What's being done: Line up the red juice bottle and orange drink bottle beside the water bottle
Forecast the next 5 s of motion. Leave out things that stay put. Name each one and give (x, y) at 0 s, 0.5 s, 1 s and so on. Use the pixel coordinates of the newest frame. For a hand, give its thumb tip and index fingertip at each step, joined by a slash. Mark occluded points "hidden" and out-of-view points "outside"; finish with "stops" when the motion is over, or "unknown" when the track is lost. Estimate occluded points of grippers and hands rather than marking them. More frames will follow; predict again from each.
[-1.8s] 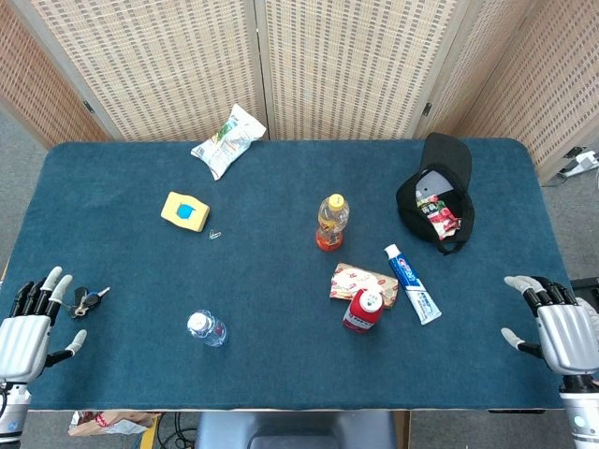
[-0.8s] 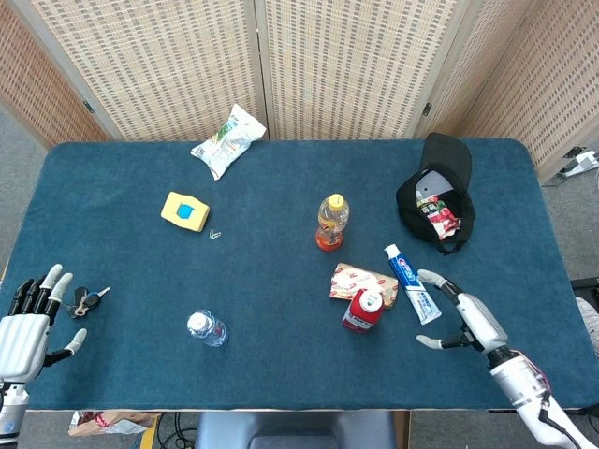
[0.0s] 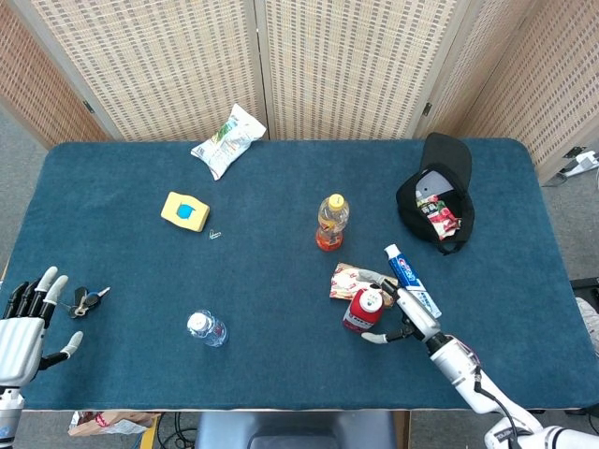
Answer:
red juice bottle: (363, 311) (363, 311) (353, 308) (319, 309) (281, 317) (261, 324) stops
right robot hand: (363, 335)/(360, 274) (356, 332)/(350, 278) (340, 317)/(337, 289) (305, 318)/(302, 293) (269, 330)/(262, 304) (256, 343)/(243, 304) (271, 344)/(253, 282) (322, 317)/(314, 250) (364, 285)/(373, 218) (364, 261)/(380, 196) (335, 247)/(352, 188)

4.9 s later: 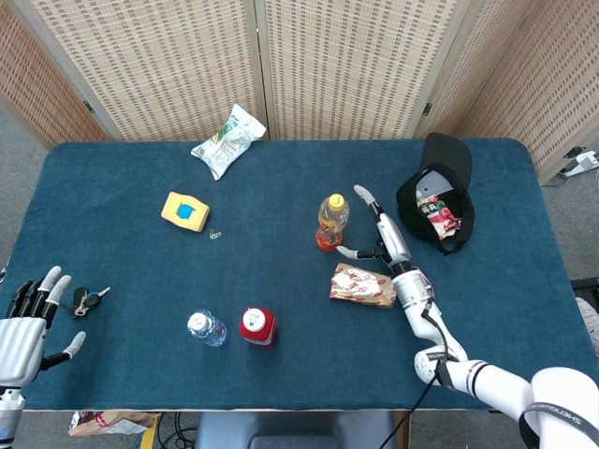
orange drink bottle with yellow cap: (331, 223) (331, 222) (328, 222) (329, 220) (320, 254) (325, 306) (320, 319) (317, 320) stops
right robot hand: (339, 248)/(356, 188) (319, 243)/(338, 186) (317, 231)/(329, 196) (319, 227)/(334, 194) (315, 265)/(308, 228) (323, 320)/(306, 285) (318, 334)/(300, 300) (315, 337)/(297, 300) (323, 343)/(304, 290) (361, 329)/(348, 267) (448, 300)/(447, 254)

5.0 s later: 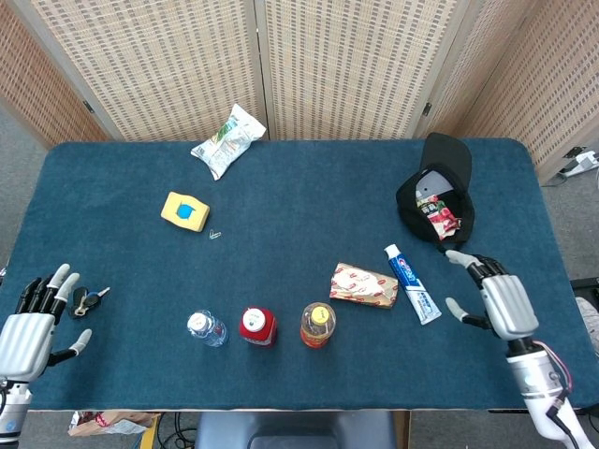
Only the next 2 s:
right robot hand: (448, 300)/(447, 254) (490, 312)/(493, 268) (490, 318)/(493, 272) stops

